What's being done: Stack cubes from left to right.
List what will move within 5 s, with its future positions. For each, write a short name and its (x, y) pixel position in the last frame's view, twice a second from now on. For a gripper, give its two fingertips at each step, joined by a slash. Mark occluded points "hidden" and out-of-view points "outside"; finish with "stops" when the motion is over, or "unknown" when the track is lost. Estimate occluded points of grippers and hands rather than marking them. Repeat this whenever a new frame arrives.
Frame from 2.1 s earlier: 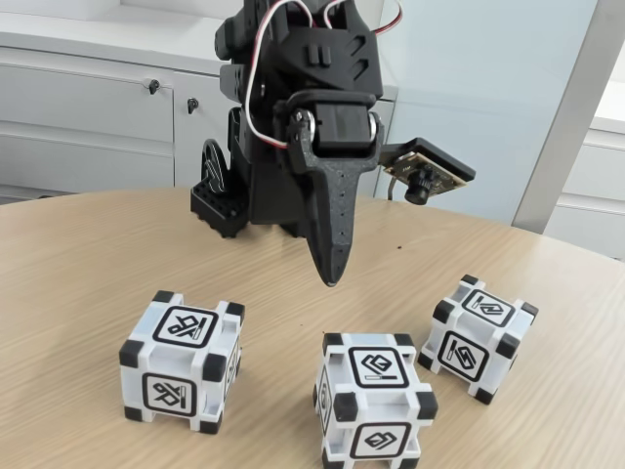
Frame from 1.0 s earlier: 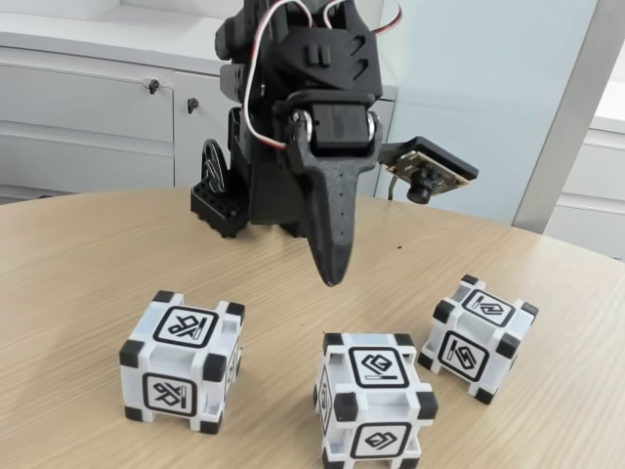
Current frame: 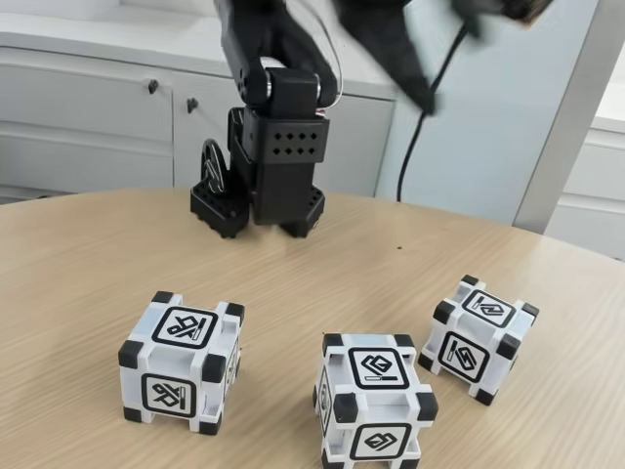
white cube with black corners and interlocking S symbol: (478, 338) (478, 338) (478, 338) (478, 338) (453, 325) (455, 312) (421, 274) (317, 186) (256, 219) (194, 252) (170, 269)
black robot gripper: (429, 111)/(478, 39) (451, 188)/(532, 178) (464, 253)/(570, 294) (442, 272)/(543, 320) (409, 305)/(500, 364) (414, 295)/(502, 351) (389, 264)/(464, 310) (305, 190)/(345, 216) (252, 220)/(267, 257) (200, 251)/(188, 298) (179, 267)/(159, 316)

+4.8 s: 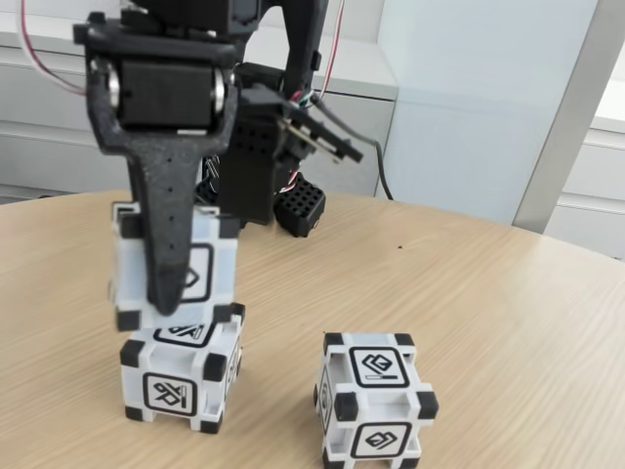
white cube with black corners and interlocking S symbol: (176, 266) (163, 273) (180, 272) (186, 274) (191, 280) stops
black robot gripper: (184, 264)/(166, 313) (173, 272)/(151, 321) (184, 270)/(175, 319) (188, 273)/(186, 321) (190, 278)/(199, 347) (175, 251)/(191, 308) (201, 182)/(240, 195) (313, 199)/(395, 212) (386, 260)/(491, 304) (375, 326)/(463, 408) (364, 355)/(437, 443)

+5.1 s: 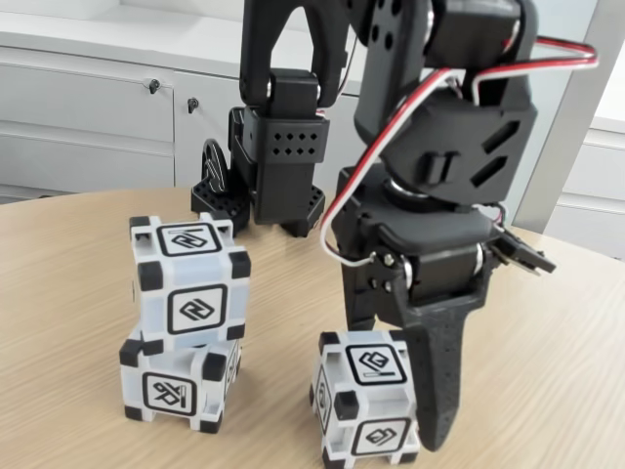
white cube with black corners and diamond-chevron symbol: (370, 399) (360, 393) (358, 383) (369, 349) (327, 267) (249, 154) (197, 71) (246, 111) (187, 112) (190, 113) (191, 124)
black robot gripper: (362, 361)/(432, 449) (348, 374)/(369, 449) (349, 366)/(364, 433) (353, 331)/(374, 388) (317, 248)/(323, 286) (253, 134)/(230, 146) (210, 52)/(169, 47) (250, 103)/(230, 112) (200, 106)/(167, 113) (203, 107)/(171, 116) (203, 117)/(172, 127)

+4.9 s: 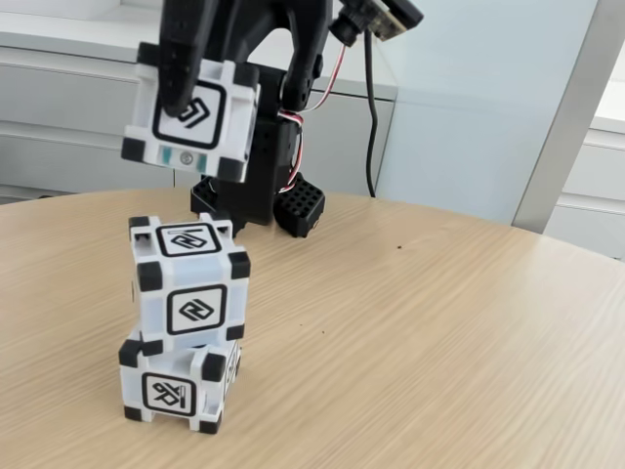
white cube with black corners and diamond-chevron symbol: (191, 113) (187, 164) (188, 172) (178, 154) (174, 143) (174, 162) (174, 189) (173, 198) stops
black robot gripper: (204, 107)/(173, 116) (198, 156)/(169, 171) (198, 164)/(168, 180) (187, 148)/(150, 159) (185, 137)/(148, 147) (183, 154)/(146, 169) (181, 172)/(142, 184) (181, 163)/(131, 154) outside outside (402, 194)/(416, 202)

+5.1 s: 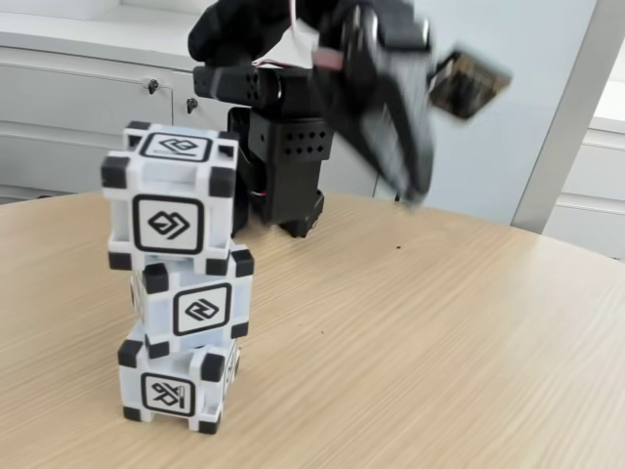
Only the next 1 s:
black robot gripper: (402, 194)/(416, 202) (283, 282)/(284, 290) (280, 282)/(281, 290)

